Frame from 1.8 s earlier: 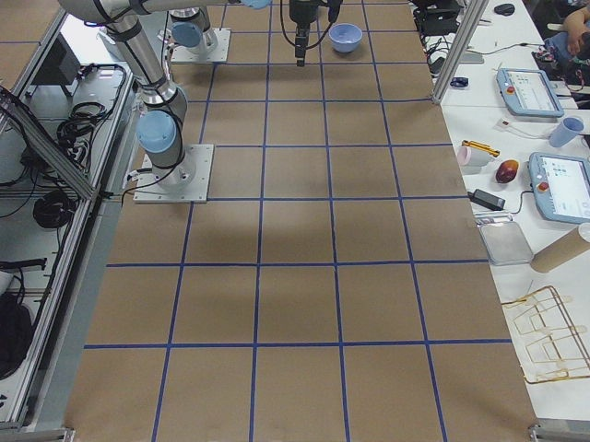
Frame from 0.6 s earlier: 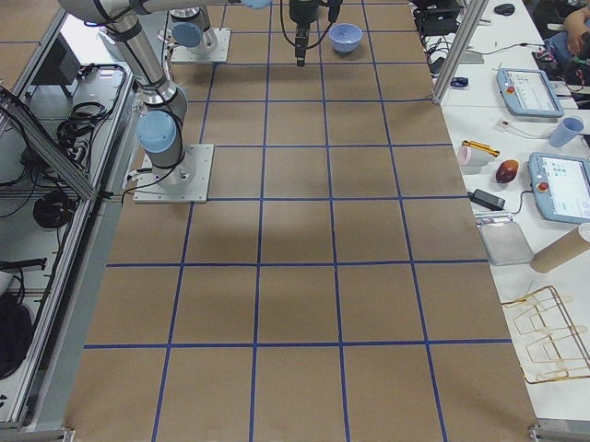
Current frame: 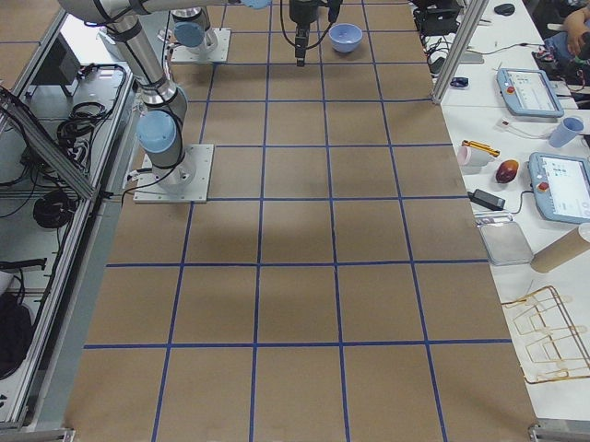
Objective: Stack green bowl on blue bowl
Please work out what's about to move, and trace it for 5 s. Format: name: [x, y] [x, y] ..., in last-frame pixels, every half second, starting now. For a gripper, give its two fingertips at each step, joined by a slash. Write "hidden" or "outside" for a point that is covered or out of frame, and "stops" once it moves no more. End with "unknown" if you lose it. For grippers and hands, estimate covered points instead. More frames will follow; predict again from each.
robot's left gripper: outside outside outside outside outside outside outside outside outside outside/[296, 2] outside/[296, 4]

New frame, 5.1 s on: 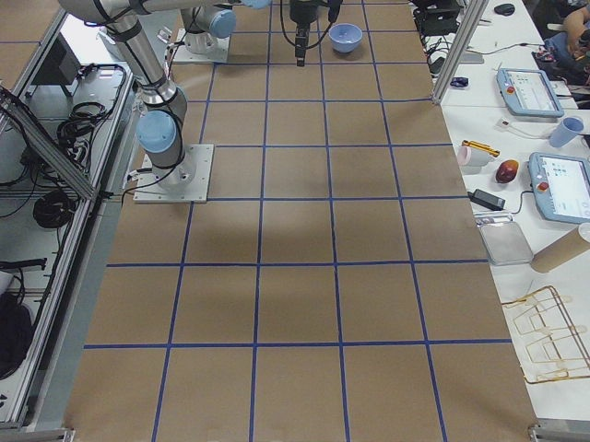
robot's left gripper: outside/[296, 5] [296, 1]/[296, 6] [297, 5]/[297, 8] [297, 7]/[297, 8] [296, 7]/[296, 8] [295, 7]/[295, 7] [295, 6]/[295, 7] outside outside [333, 3]/[333, 3] [339, 13]/[339, 13]

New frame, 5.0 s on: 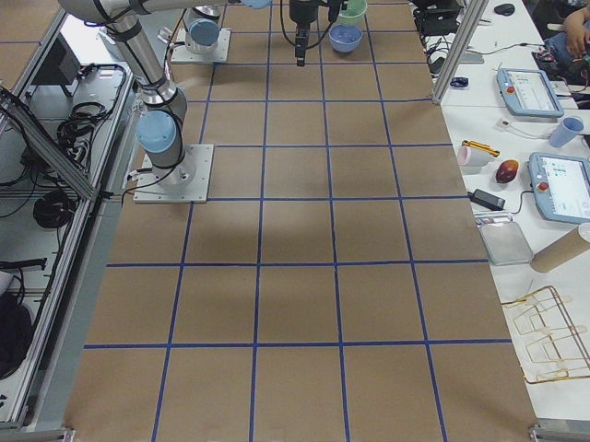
green bowl: [350, 9] [350, 12] [349, 15] [348, 18] [347, 23] [346, 28] stops
robot's left gripper: [339, 13]/[339, 13] [337, 18]/[338, 18] [336, 20]/[337, 21] [336, 20]/[337, 21] [337, 21]/[338, 21] [335, 22]/[337, 24] [334, 13]/[340, 17] outside/[339, 4] outside outside outside

